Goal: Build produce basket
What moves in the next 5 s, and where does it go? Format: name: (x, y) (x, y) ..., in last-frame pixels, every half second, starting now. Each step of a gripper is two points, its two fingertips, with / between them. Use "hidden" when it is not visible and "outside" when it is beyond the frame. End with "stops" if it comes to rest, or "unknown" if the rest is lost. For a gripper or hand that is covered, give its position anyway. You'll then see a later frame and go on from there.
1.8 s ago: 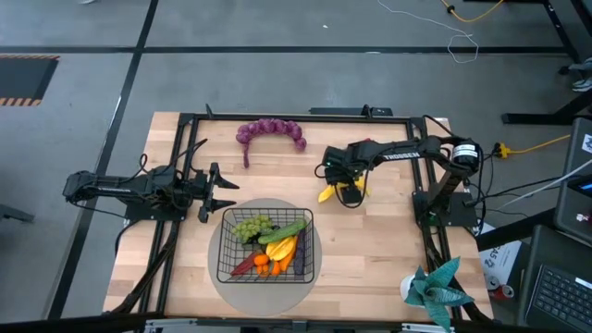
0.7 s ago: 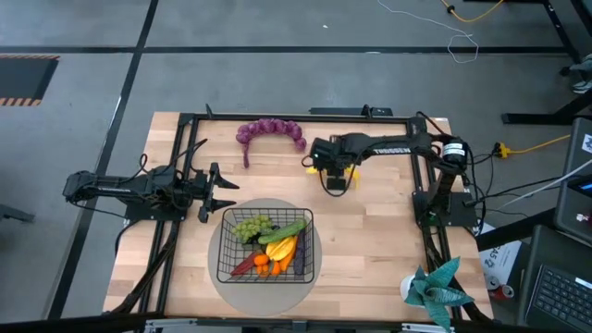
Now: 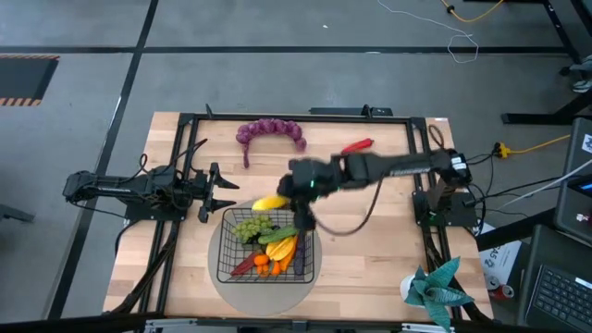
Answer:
yellow banana: (282, 203) (276, 234) (280, 254) stops
red chili pepper: (357, 145) (357, 145) hidden (357, 145) (357, 145) (357, 145) (357, 152) (350, 154) (320, 166) (279, 189) (281, 218)
robot's right gripper: (280, 206)/(280, 198) (268, 237)/(268, 221) (286, 197)/(291, 174) (337, 144)/(347, 126) (360, 152)/(365, 135) (352, 155)/(357, 140) (355, 158)/(360, 151) (356, 153)/(357, 151) (316, 155)/(317, 152) (274, 192)/(274, 188) (275, 221)/(274, 216)

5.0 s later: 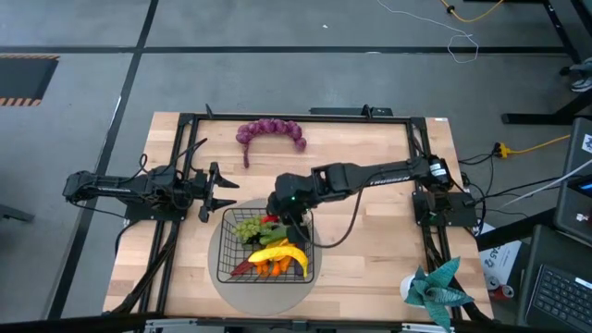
string of purple onions: (269, 132) (269, 132) (269, 132) (269, 132) (269, 132) (269, 132) (271, 134) (277, 142) (281, 149) (285, 153) (288, 158)
robot's right gripper: (275, 221)/(274, 216) (276, 230)/(275, 222) (280, 176)/(281, 167) (297, 134)/(300, 127) (291, 120)/(298, 109) (288, 138)/(300, 124) (293, 137)/(304, 127) (305, 142)/(310, 137) (312, 129)/(317, 123) (324, 116)/(330, 109) (320, 136)/(325, 127)

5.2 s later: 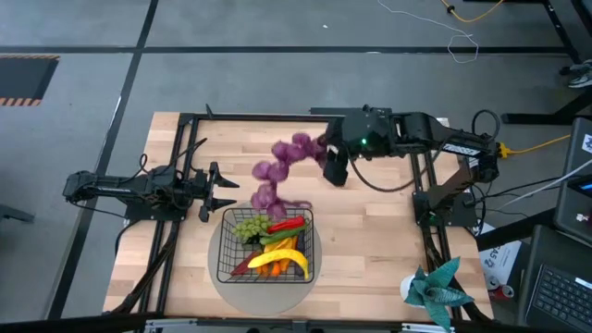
string of purple onions: (286, 170) (289, 218) (292, 266) (272, 275) (251, 242) (250, 222) (253, 227) (256, 237) stops
robot's right gripper: (317, 153)/(321, 144) (304, 205)/(305, 196) (305, 252)/(300, 240) (296, 247)/(292, 235) (280, 206)/(285, 197) (279, 216)/(285, 207) (292, 219)/(301, 211) (292, 235)/(303, 224) (288, 226)/(299, 213) (275, 227)/(284, 212) (270, 230)/(279, 214)

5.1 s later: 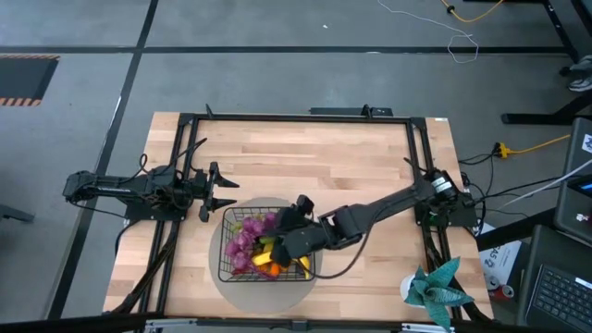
robot's right gripper: (268, 232)/(277, 215) (244, 229)/(252, 212) (246, 245)/(253, 230) (244, 241)/(252, 224) (269, 255)/(269, 234) (321, 226)/(321, 206) (323, 228)/(321, 208) (341, 228)/(342, 211) (350, 218)/(350, 203) (369, 217)/(365, 203) (373, 208)/(370, 193)

